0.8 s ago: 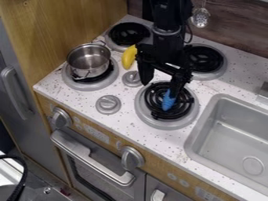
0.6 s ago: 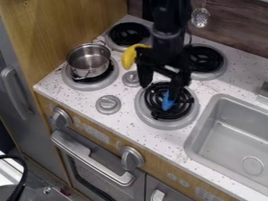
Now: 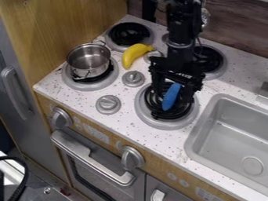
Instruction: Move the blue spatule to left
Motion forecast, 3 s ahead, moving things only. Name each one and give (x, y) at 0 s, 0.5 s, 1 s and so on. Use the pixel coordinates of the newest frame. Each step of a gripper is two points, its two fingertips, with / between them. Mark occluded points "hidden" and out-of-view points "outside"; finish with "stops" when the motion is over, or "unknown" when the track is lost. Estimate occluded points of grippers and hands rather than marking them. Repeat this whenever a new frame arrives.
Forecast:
blue spatula: (172, 95) (172, 95) (175, 97) (177, 98) (168, 83) (157, 69) (154, 72)
black robot gripper: (159, 96)/(184, 105) (162, 94)/(188, 104) (167, 94)/(188, 102) (173, 94)/(187, 100) (164, 80)/(176, 85) (152, 67)/(164, 71) (149, 70)/(160, 74)

